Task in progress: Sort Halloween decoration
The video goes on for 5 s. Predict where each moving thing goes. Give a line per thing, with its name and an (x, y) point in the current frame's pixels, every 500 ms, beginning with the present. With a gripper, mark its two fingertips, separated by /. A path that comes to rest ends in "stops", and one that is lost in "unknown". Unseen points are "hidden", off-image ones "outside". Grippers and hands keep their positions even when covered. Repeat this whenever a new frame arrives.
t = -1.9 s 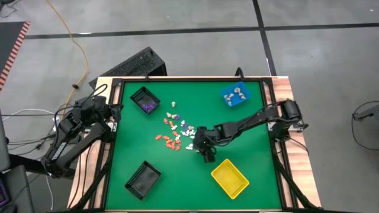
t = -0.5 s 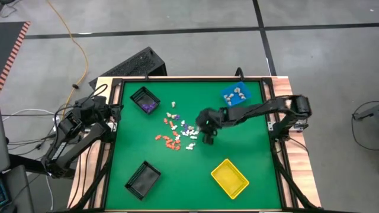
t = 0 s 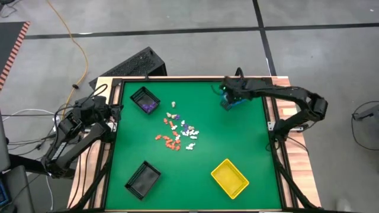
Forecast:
robot's right gripper: (230, 97)/(232, 95) (229, 94)/(235, 91) (197, 94)/(202, 90) (172, 97)/(177, 93) (168, 101)/(173, 97) (173, 103)/(177, 99) (170, 102)/(176, 99) (170, 107)/(175, 103) (173, 107)/(174, 106) (172, 109)/(174, 108) (192, 102)/(194, 100)

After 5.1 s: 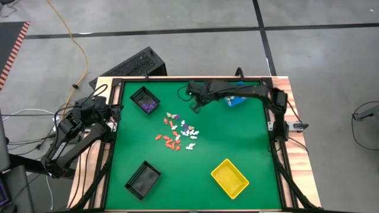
robot's right gripper: (201, 99)/(203, 97) (233, 95)/(235, 94) (230, 95)/(236, 92) (189, 99)/(192, 93) (171, 112)/(173, 106) (172, 118)/(174, 113) (172, 121)/(174, 116) (174, 119)/(175, 116) (175, 110)/(176, 107) (214, 97)/(216, 94) (232, 95)/(236, 93)

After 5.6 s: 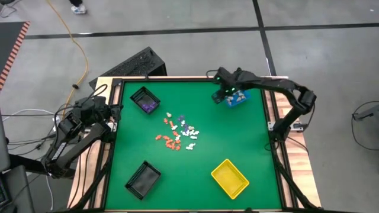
beige toy skull: (169, 115) (169, 115) hidden hidden hidden hidden hidden hidden (235, 98) stops
robot's right gripper: (218, 97)/(224, 93) (180, 108)/(183, 102) (164, 112)/(168, 106) (166, 117)/(169, 112) (169, 117)/(171, 114) (169, 112)/(170, 109) (199, 97)/(201, 93) (232, 101)/(235, 99) (230, 96)/(236, 94) (198, 111)/(200, 105) (188, 129)/(190, 122)

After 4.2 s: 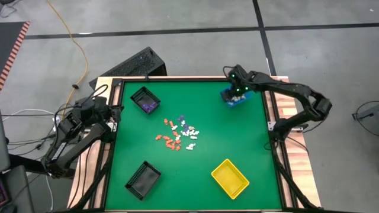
beige toy skull: (191, 128) hidden hidden (191, 128) hidden hidden hidden hidden hidden (201, 126) (195, 122)
robot's right gripper: (223, 97)/(228, 94) (193, 120)/(195, 113) (188, 131)/(189, 125) (189, 130)/(191, 126) (191, 126)/(191, 126) (200, 128)/(201, 125) (198, 130)/(201, 124) (197, 130)/(200, 125) (198, 132)/(202, 127) (201, 131)/(204, 127) (203, 129)/(203, 129)

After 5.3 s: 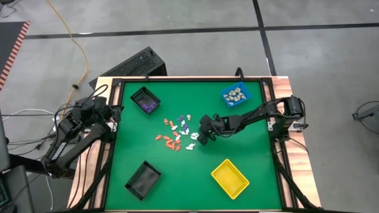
beige toy skull: (189, 117) (189, 117) hidden hidden hidden hidden hidden hidden (238, 101) stops
robot's right gripper: (200, 130)/(201, 129) (187, 111)/(192, 106) (183, 115)/(188, 110) (187, 120)/(192, 116) (188, 120)/(191, 118) (191, 106)/(194, 104) (222, 91)/(225, 89) (233, 93)/(238, 91) (215, 91)/(221, 89) (188, 112)/(192, 106) (178, 118)/(182, 112)

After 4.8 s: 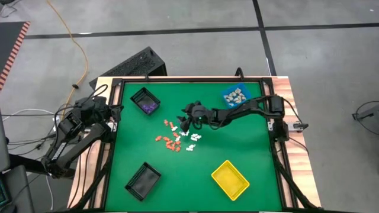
robot's right gripper: (177, 116)/(182, 110) (179, 121)/(184, 116) (183, 117)/(184, 116) (181, 115)/(181, 114) (177, 102)/(177, 102) (155, 99)/(155, 98) (148, 100)/(148, 100) (149, 104)/(151, 100) (176, 99)/(176, 93) (186, 113)/(187, 109) (175, 125)/(176, 119)

